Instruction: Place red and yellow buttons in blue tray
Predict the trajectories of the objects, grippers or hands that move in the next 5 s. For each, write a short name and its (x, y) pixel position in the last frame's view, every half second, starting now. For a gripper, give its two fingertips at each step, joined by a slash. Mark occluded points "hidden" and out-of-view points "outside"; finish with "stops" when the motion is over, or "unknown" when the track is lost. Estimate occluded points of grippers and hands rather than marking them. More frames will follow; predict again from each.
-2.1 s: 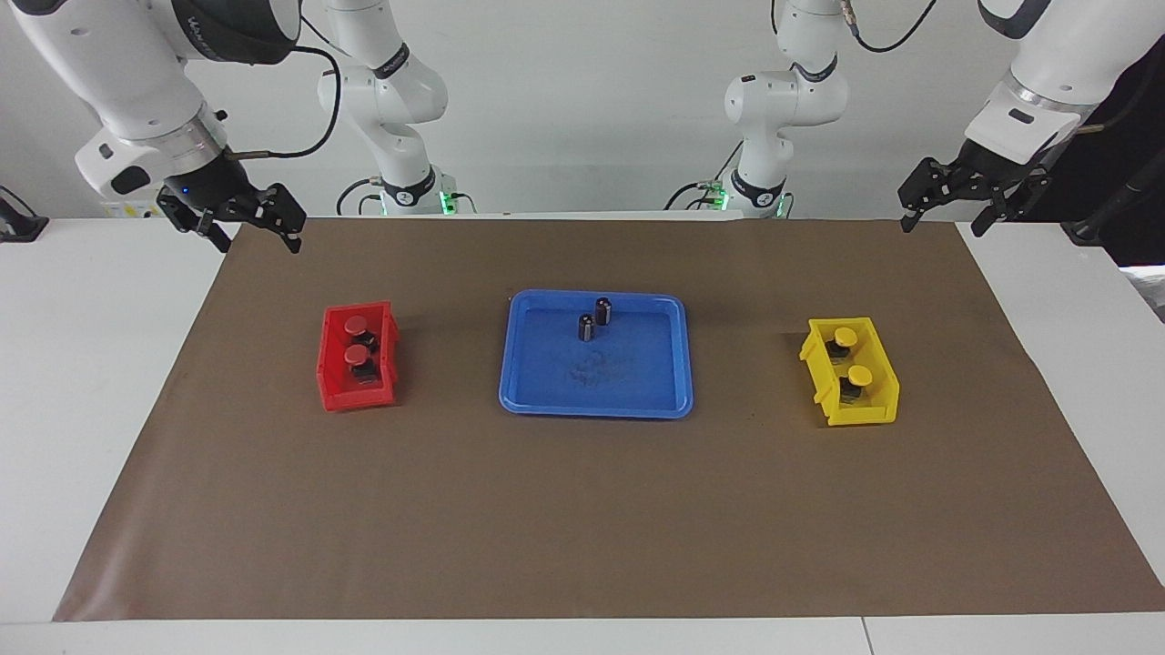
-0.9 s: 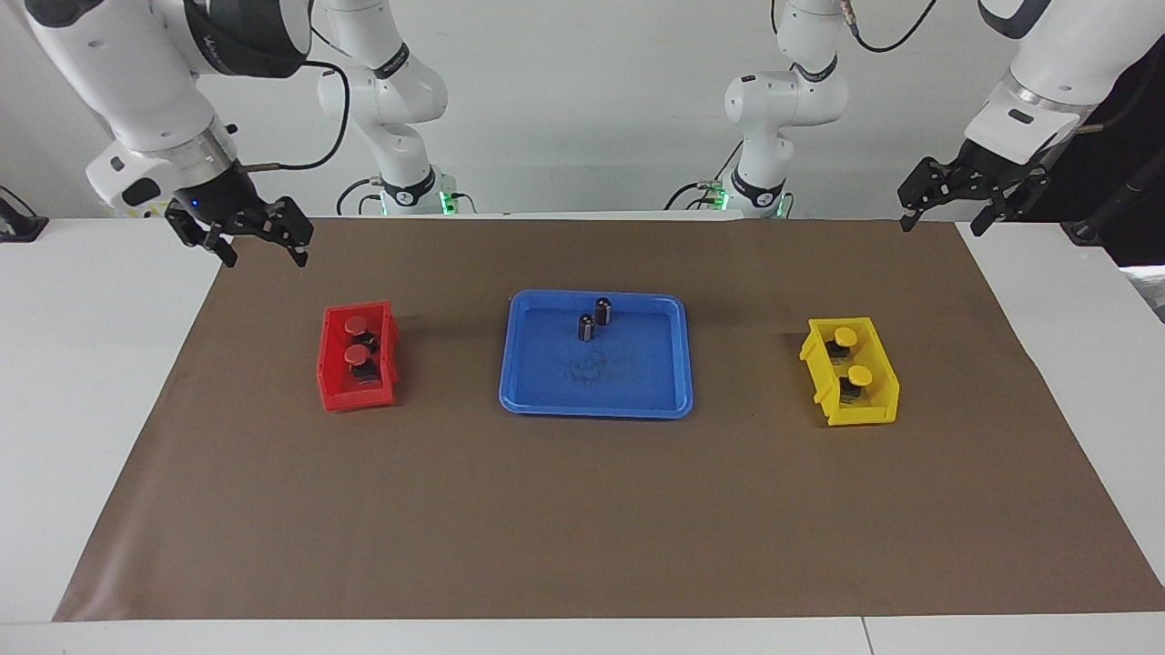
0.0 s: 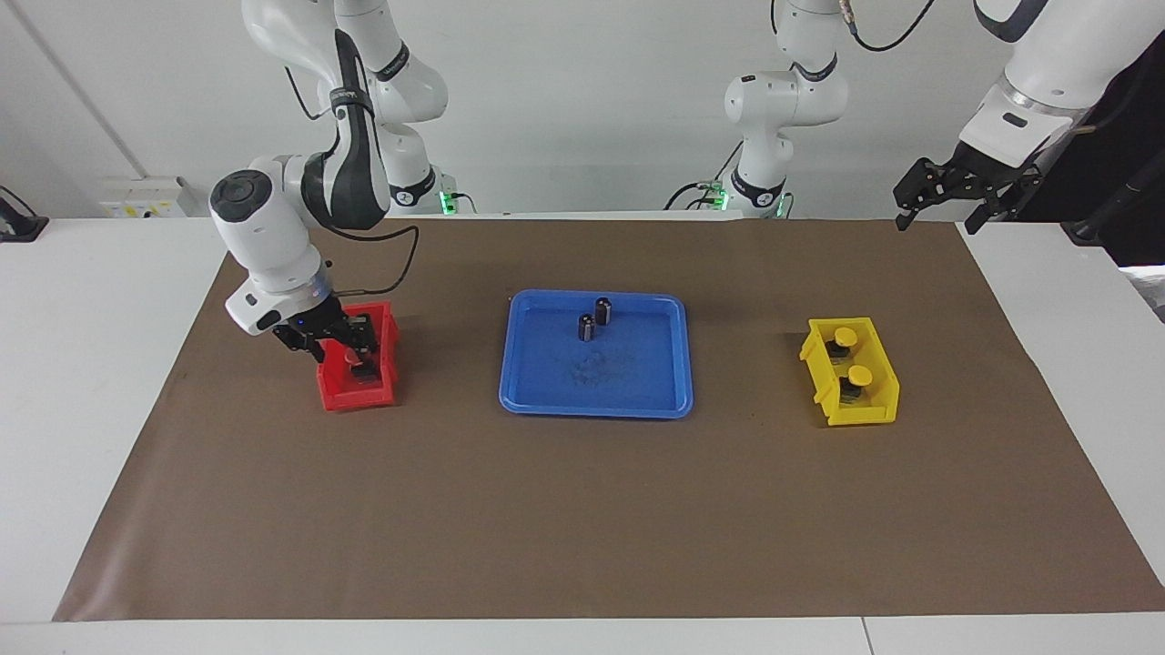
red push button: (360, 362) (360, 362) (360, 362) (360, 362) (377, 359) (414, 353) (529, 361) (573, 374) stops
yellow push button: (856, 382) (856, 382) (856, 382) (856, 382) (856, 382) (856, 382) (856, 382) (856, 382) (856, 382) (856, 382) (871, 338)
robot's left gripper: (906, 226)/(970, 228) (905, 225)/(969, 227) (912, 225)/(975, 226) (916, 225)/(979, 226) (922, 230)/(985, 230) (906, 313)/(960, 311) (862, 370)/(903, 368) (852, 374)/(888, 373) (847, 374)/(879, 373) (849, 377)/(871, 376) (884, 320)/(910, 320)
robot's right gripper: (321, 359)/(361, 358) (327, 360)/(364, 359) (334, 361)/(368, 360) (339, 361)/(368, 360) (341, 358)/(364, 356) (360, 343)/(387, 341) (554, 354)/(577, 356) (566, 370)/(588, 371) (565, 369)/(592, 371) (520, 366)/(559, 368) (345, 333)/(386, 329)

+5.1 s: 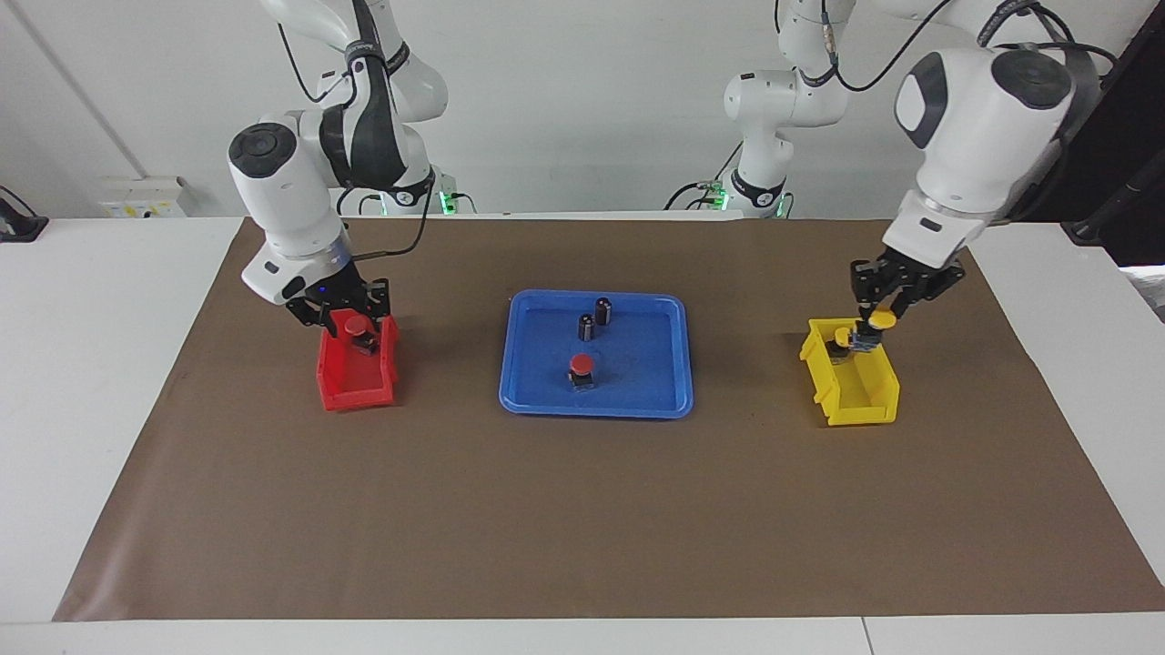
red push button: (360, 333) (360, 333) (360, 333) (360, 333) (361, 335) (374, 340) (527, 359) (533, 368) stops
yellow push button: (874, 329) (708, 359) (634, 360) (625, 366) stops
robot's left gripper: (866, 316)/(893, 315) (694, 348)/(718, 349) (624, 352)/(647, 353) (616, 359)/(638, 359) (616, 357)/(643, 357) (650, 319)/(704, 317) (830, 257)/(891, 259) (894, 285)/(953, 285) (858, 336)/(894, 335) (837, 340)/(869, 340) (832, 345)/(860, 344)
robot's right gripper: (335, 334)/(375, 329) (334, 335)/(369, 330) (338, 335)/(371, 330) (344, 330)/(371, 326) (343, 332)/(365, 328) (371, 333)/(397, 330) (523, 354)/(547, 355) (526, 370)/(549, 371) (519, 370)/(551, 372) (443, 349)/(500, 357) (304, 277)/(368, 283)

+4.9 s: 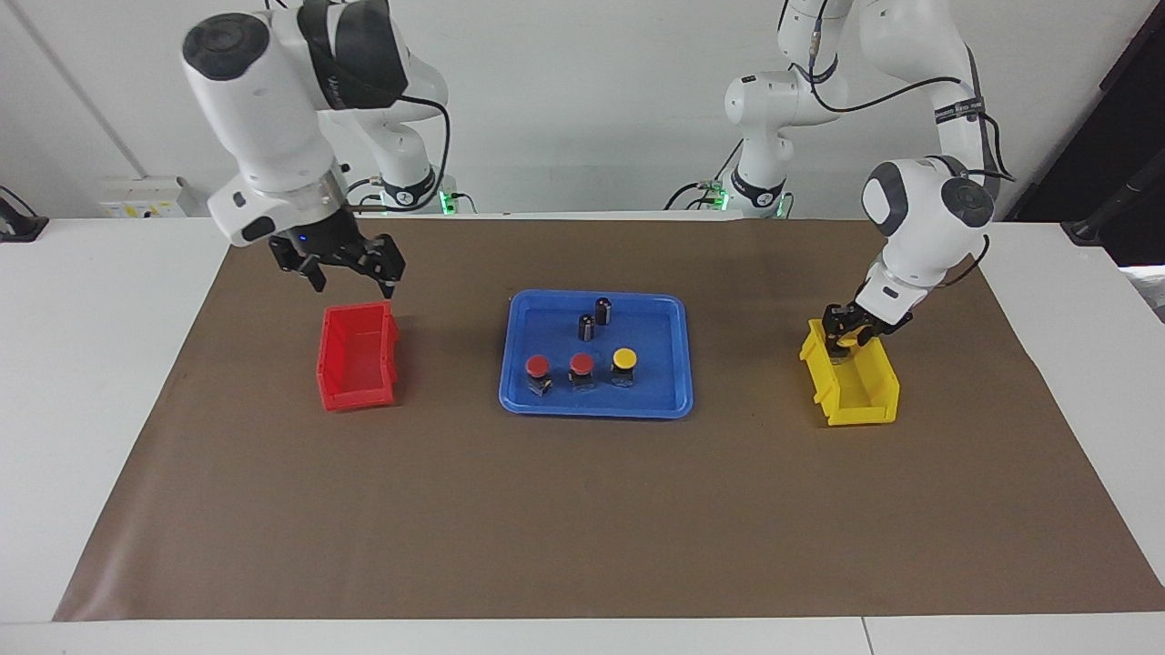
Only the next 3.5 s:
yellow push button: (841, 342) (856, 326) (806, 324) (739, 339) (680, 353) (657, 362) stops
robot's left gripper: (831, 344)/(861, 343) (849, 337)/(871, 337) (802, 318)/(827, 318) (682, 344)/(705, 344) (659, 353)/(681, 354) (647, 363)/(668, 364) (642, 361)/(679, 362) (676, 329)/(726, 327)
robot's right gripper: (322, 286)/(385, 293) (221, 239)/(287, 242) (192, 238)/(258, 242) (190, 235)/(255, 239) (192, 239)/(258, 242) stops

